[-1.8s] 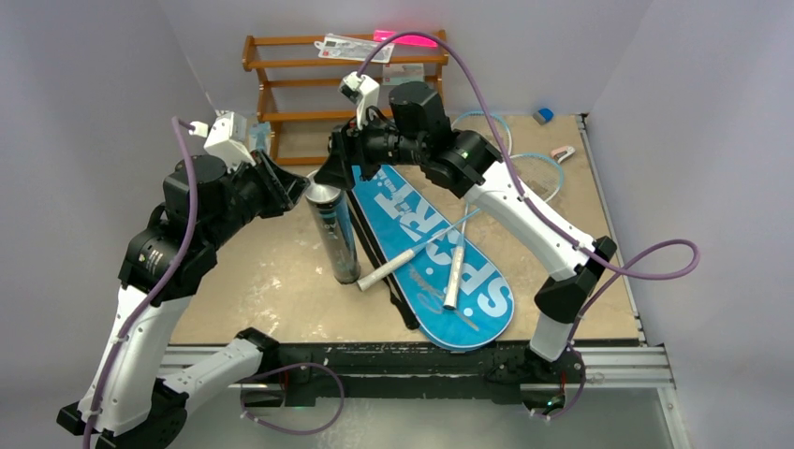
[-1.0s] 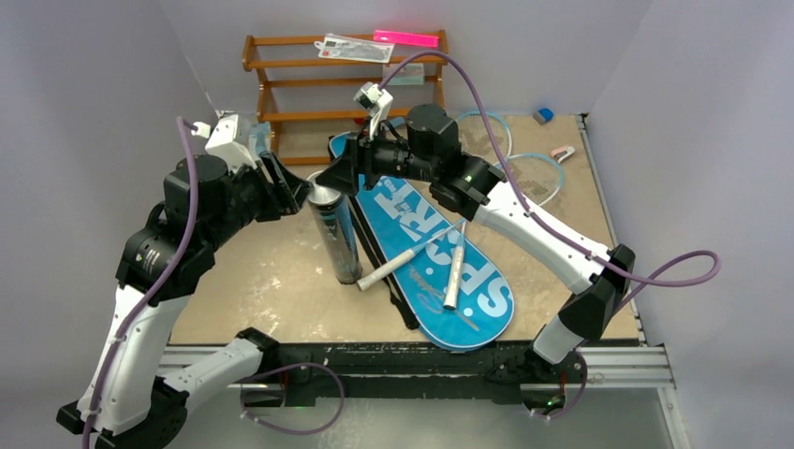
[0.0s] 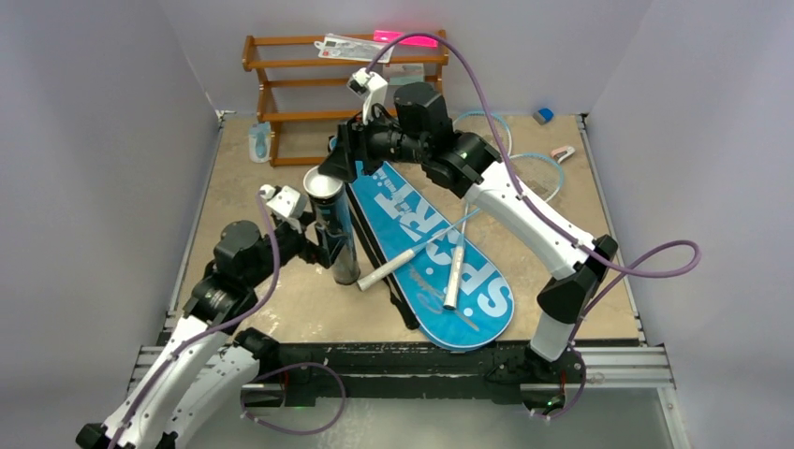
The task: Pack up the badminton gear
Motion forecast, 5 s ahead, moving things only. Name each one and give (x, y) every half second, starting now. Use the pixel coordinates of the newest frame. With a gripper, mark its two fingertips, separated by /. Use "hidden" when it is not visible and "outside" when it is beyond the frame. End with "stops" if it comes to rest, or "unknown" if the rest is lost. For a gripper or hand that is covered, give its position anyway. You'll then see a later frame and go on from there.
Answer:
black shuttlecock tube: (335, 229) (323, 204) (321, 212) (319, 220) (317, 227) (311, 228) stops
blue badminton racket: (466, 220) (466, 220) (466, 220) (466, 220) (466, 219) (466, 218) (474, 212) (481, 204) (475, 199) (467, 189) (466, 177)
blue badminton racket: (468, 205) (468, 205) (468, 205) (468, 205) (467, 204) (466, 202) (459, 196) (456, 193) (468, 200) stops
robot's left gripper: (319, 214)/(349, 233) (315, 191)/(336, 198) (280, 188)/(301, 184) (289, 206)/(310, 197) (289, 192)/(313, 182) (333, 219)/(349, 214) (341, 222)/(357, 218) (394, 215)/(408, 218) (433, 212)/(444, 219) (454, 209)/(462, 216) (460, 208)/(461, 208)
robot's right gripper: (321, 166)/(339, 153) (368, 130)/(393, 119) (415, 182)/(439, 173) (437, 226)/(461, 225) (468, 200)/(486, 209) (470, 209)/(475, 212) (479, 202)/(479, 202) (486, 202)/(486, 202) (477, 196)/(477, 196) (466, 187)/(466, 187) (457, 182)/(466, 187)

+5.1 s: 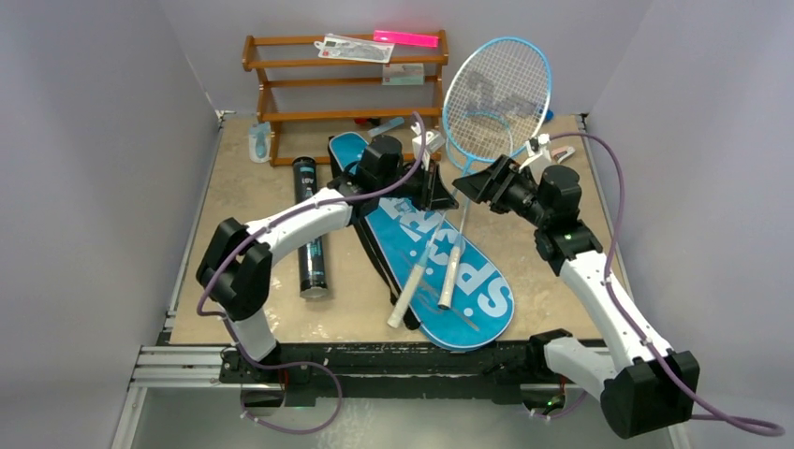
blue badminton racket: (466, 171) (376, 87) (377, 184) (364, 264) (341, 297) (332, 304) (332, 292) (331, 280) (330, 247) (326, 197) (342, 194)
blue badminton racket: (468, 205) (468, 205) (468, 205) (468, 205) (468, 205) (469, 205) (472, 206) (475, 207) (477, 207) (478, 207) (495, 203)
robot's left gripper: (456, 201)/(457, 202) (380, 119)/(382, 120) (336, 163)/(337, 165) (326, 237)/(326, 239) (321, 267)/(320, 269) (316, 282)/(315, 283) (310, 279)/(309, 280) (315, 270)/(313, 271) (331, 222)/(330, 223) (325, 185)/(324, 186) (336, 174)/(336, 176)
robot's right gripper: (456, 181)/(471, 187) (465, 196)/(483, 192) (447, 210)/(463, 209) (440, 195)/(455, 195) (387, 222)/(400, 216) (369, 241)/(382, 232) (376, 241)/(382, 237) (395, 228)/(395, 228) (418, 219)/(418, 219) (418, 220)/(418, 220) (430, 213)/(430, 213)

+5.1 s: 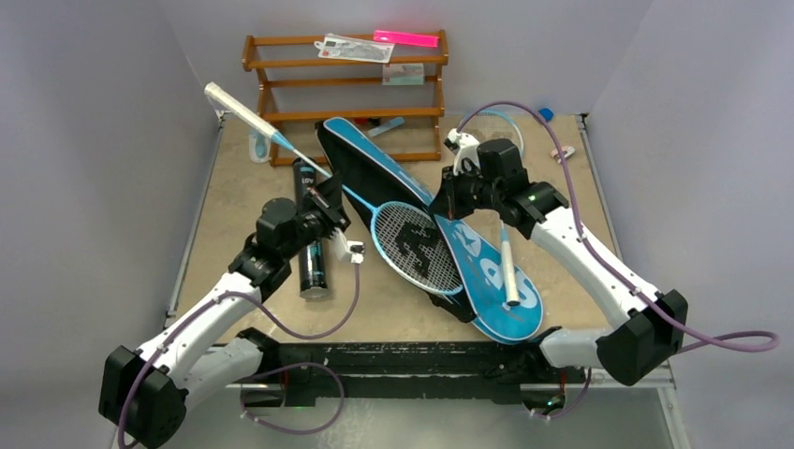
black shuttlecock tube: (309, 228) (309, 228) (300, 228) (256, 234) (207, 240) (178, 247) stops
blue badminton racket: (349, 195) (378, 218) (397, 231) (408, 238) (424, 241) (428, 249) (420, 260) (416, 258) (413, 253) (412, 248) (418, 240)
blue badminton racket: (501, 201) (512, 198) (517, 202) (518, 202) stops
blue racket bag: (431, 236) (424, 246) (428, 230) (417, 236) (419, 237) (435, 249) (433, 256) (432, 253) (430, 249) (424, 247) (423, 245)
robot's left gripper: (342, 177)/(341, 178) (376, 205)/(375, 206) (397, 224)/(396, 226) (416, 235)/(415, 237) (431, 239)/(431, 241) (436, 241)/(436, 243) (422, 257)/(422, 259) (418, 254)/(418, 256) (416, 249)/(416, 251) (415, 248)/(415, 250) (420, 240)/(420, 242)
robot's right gripper: (429, 208)/(429, 208) (418, 209)/(418, 209) (412, 203)/(412, 203) (409, 199)/(409, 199) (410, 198)/(410, 198) (407, 197)/(407, 197) (409, 221)/(420, 213) (428, 258)/(442, 241) (424, 251)/(433, 237) (420, 235)/(420, 235) (421, 219)/(421, 219)

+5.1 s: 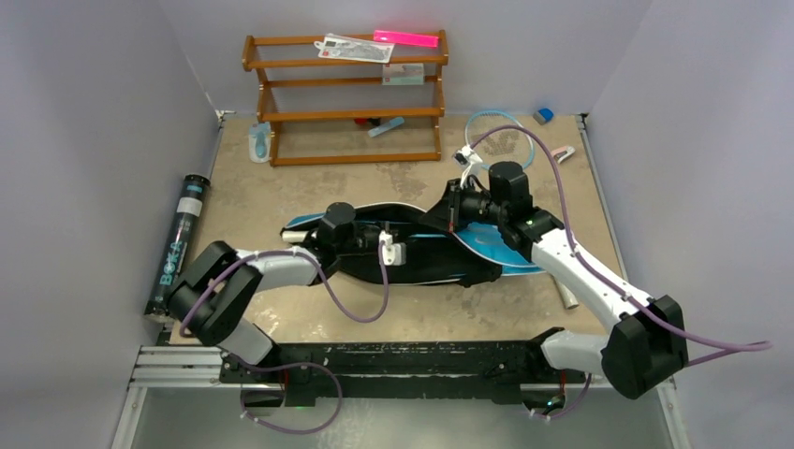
blue badminton racket: (421, 238) (425, 233) (425, 228) (429, 227) (433, 226) hidden hidden hidden hidden hidden hidden
blue racket bag: (423, 244) (423, 239) (422, 231) (423, 228) (420, 227) (420, 237) (390, 256) (382, 267) stops
robot's left gripper: (419, 236)/(419, 238) (429, 220)/(428, 235) (411, 184)/(418, 219) (330, 215)/(353, 209) (339, 242)/(356, 219) (355, 232)/(356, 231) (312, 223)/(313, 222) (313, 241)/(314, 240) stops
robot's right gripper: (419, 219)/(419, 219) (420, 217)/(420, 217) (429, 200)/(429, 200) (429, 196)/(429, 196) (428, 194)/(428, 194) (428, 199)/(429, 199) (459, 182)/(485, 184) (502, 202)/(526, 207) (510, 204)/(534, 208) (527, 189)/(550, 194) (524, 192)/(546, 196)

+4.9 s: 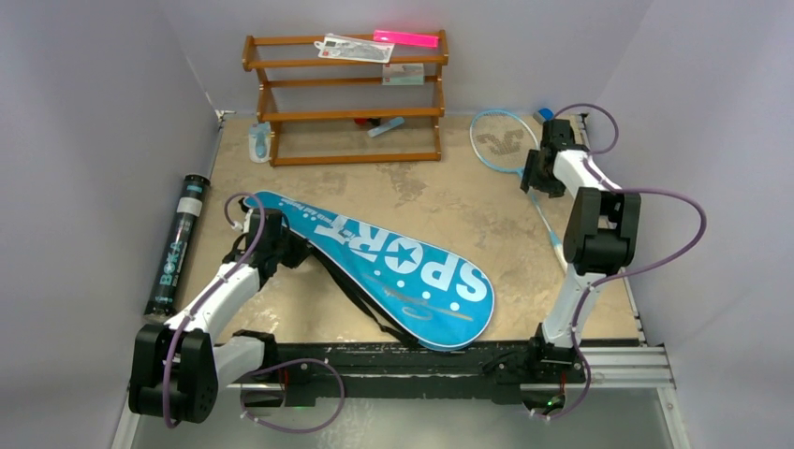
blue badminton racket: (533, 201) (533, 201) (521, 202) (501, 191) (487, 176) (474, 155) (451, 151) (444, 145) (428, 143) (368, 132) (344, 147)
blue racket bag: (382, 272) (382, 272) (383, 272) (389, 272) (403, 269) (419, 260) stops
small blue block: (543, 115) (543, 115) (543, 115) (554, 121) stops
robot's left gripper: (311, 247)/(312, 246) (311, 247)/(312, 245) (313, 246)/(314, 244) (318, 250)/(319, 248) (340, 254)/(347, 246) (315, 233)/(339, 219) (390, 201)/(405, 209) (431, 184)/(438, 190) (441, 187)/(442, 188) (356, 170)/(358, 172) (311, 181)/(313, 183)
robot's right gripper: (528, 191)/(548, 195) (518, 193)/(547, 202) (520, 198)/(522, 198) (496, 194)/(496, 194) (491, 173)/(491, 173) (473, 165)/(473, 165) (449, 166)/(449, 166) (442, 164)/(442, 164) (433, 166)/(433, 166) (436, 195)/(449, 187) (411, 236)/(425, 226)

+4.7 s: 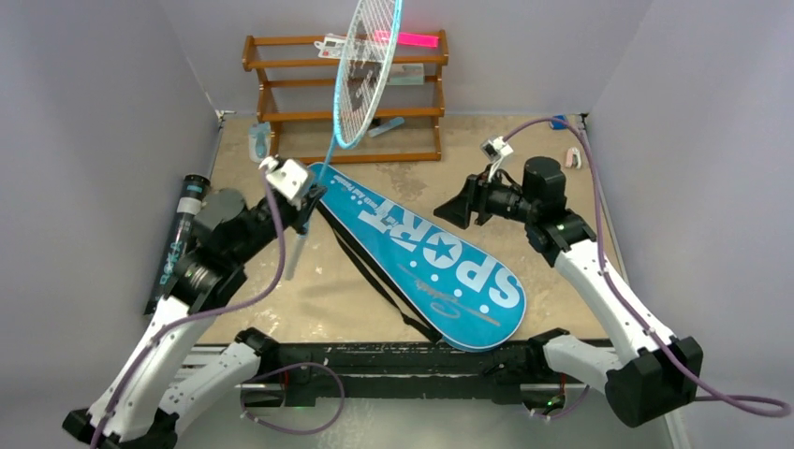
blue badminton racket: (340, 127) (345, 158) (347, 178) (362, 208) (372, 238) (343, 251) (324, 254) (355, 252) (366, 250) (342, 248) (333, 247)
blue racket bag: (419, 259) (419, 259) (418, 260) (428, 255) (443, 247) (450, 243) (450, 242) (444, 242) (439, 242) stops
robot's left gripper: (324, 183)/(326, 185) (307, 189)/(309, 191) (296, 198)/(298, 200) (300, 203)/(302, 205) (334, 242)/(334, 245) (300, 247)/(300, 250) (300, 251)/(299, 254) (322, 246)/(321, 249) (348, 239)/(348, 241) (330, 243)/(330, 246) (321, 244)/(321, 246)
robot's right gripper: (434, 210)/(448, 201) (389, 256)/(406, 242) (363, 266)/(378, 249) (390, 250)/(391, 249) (431, 217)/(431, 217) (448, 213)/(448, 213) (446, 213)/(446, 213) (443, 216)/(443, 216) (441, 216)/(441, 216) stops

